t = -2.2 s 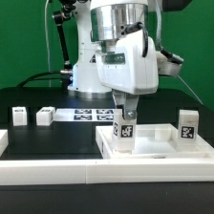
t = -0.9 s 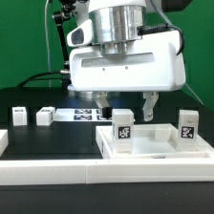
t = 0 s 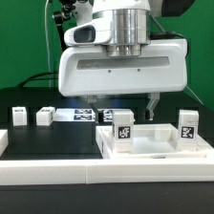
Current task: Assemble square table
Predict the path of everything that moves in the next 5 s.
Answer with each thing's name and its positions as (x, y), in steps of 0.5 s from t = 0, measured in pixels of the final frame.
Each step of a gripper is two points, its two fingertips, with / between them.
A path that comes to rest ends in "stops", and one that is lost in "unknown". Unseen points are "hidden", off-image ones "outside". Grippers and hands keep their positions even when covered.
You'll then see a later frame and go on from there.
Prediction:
white square tabletop: (149, 146) (149, 146) (149, 146) (150, 146) (150, 146) (153, 146) stops
gripper: (103, 122)/(143, 120) (105, 123)/(136, 121) (112, 122)/(130, 121) (113, 122)/(130, 122) (119, 121)/(130, 124) (126, 121)/(131, 124) (125, 121)/(132, 125) (114, 121)/(143, 125) (110, 120)/(149, 122) (108, 121)/(149, 121) (110, 121)/(142, 121)

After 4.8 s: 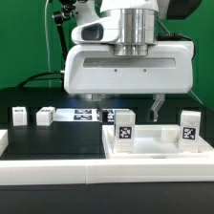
gripper: (107, 122)/(147, 121) (117, 121)/(134, 121) (116, 121)/(134, 121) (114, 121)/(130, 122) (117, 120)/(127, 123) (119, 120)/(125, 123) (117, 119)/(128, 124) (110, 119)/(142, 124) (106, 123)/(145, 125) (103, 125)/(143, 124) (109, 125)/(134, 124)

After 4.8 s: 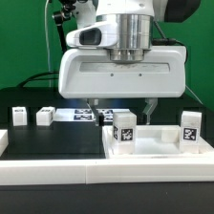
gripper: (103, 125)/(140, 124) (113, 125)/(130, 124) (115, 124)/(132, 126) (119, 124)/(131, 126) (122, 123)/(129, 126) (118, 122)/(133, 128) (112, 123)/(146, 128) (109, 124)/(147, 127) (103, 125)/(143, 125) (103, 126)/(141, 125) (108, 126)/(136, 125)

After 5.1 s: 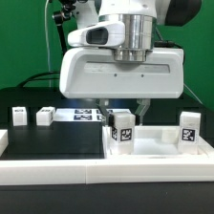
white tagged table leg: (122, 133) (122, 133) (120, 133) (117, 133) stops
white tagged table leg: (189, 133) (189, 133) (188, 134) (185, 134) stops
gripper: (111, 126)/(132, 125) (113, 125)/(131, 125) (111, 124)/(128, 126) (109, 124)/(126, 127) (101, 122)/(134, 127) (110, 112)/(142, 117) (112, 113)/(143, 118) (115, 111)/(142, 116) (116, 112)/(142, 117) (132, 114)/(144, 121) (139, 115)/(145, 123)

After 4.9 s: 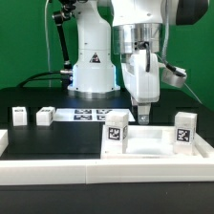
white tagged table leg: (116, 133) (116, 133) (116, 133) (116, 133) (122, 134) (124, 134) (127, 134) (132, 133) (139, 132) (155, 127) (161, 120)
white tagged table leg: (185, 134) (185, 134) (185, 134) (185, 134) (190, 133) (191, 133) (186, 130) (179, 125) (171, 119) (163, 112) (148, 107)
white square tabletop: (151, 147) (151, 147) (151, 147) (151, 147) (153, 147) (153, 147) (146, 146) (136, 144) (129, 141) (128, 138) (127, 133)
gripper: (138, 115)/(144, 122) (143, 117)/(149, 126) (140, 124)/(147, 134) (137, 128)/(142, 136) (139, 131)/(139, 133) (139, 131)/(139, 132) (134, 131)/(135, 132) (104, 128)/(106, 129) (96, 128)/(99, 129) (90, 129)/(92, 129) (87, 129)/(90, 129)

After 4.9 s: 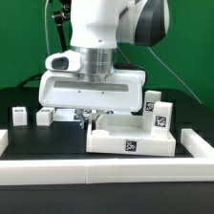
white tagged table leg: (162, 121) (159, 116) (156, 113) (144, 110) (143, 110) (146, 111) (149, 112) (159, 113) (166, 115) (170, 116) (170, 116)
white tagged table leg: (151, 108) (135, 105) (117, 104) hidden hidden hidden (97, 111) (109, 111) (114, 113) (115, 115) (115, 115)
white square tabletop: (129, 134) (122, 130) (118, 131) (109, 131) (112, 133) (119, 136) (127, 139) (140, 141) (147, 144) (151, 145) (151, 145)
gripper: (88, 129)/(91, 129) (85, 129)/(88, 129) (89, 135)/(92, 134) (90, 138)/(91, 137) (103, 143)/(103, 142) (105, 144)/(104, 143) (127, 149)/(127, 147) (145, 151)/(145, 149) (152, 152)/(151, 151) (157, 156)/(156, 153) (154, 133)/(148, 121)

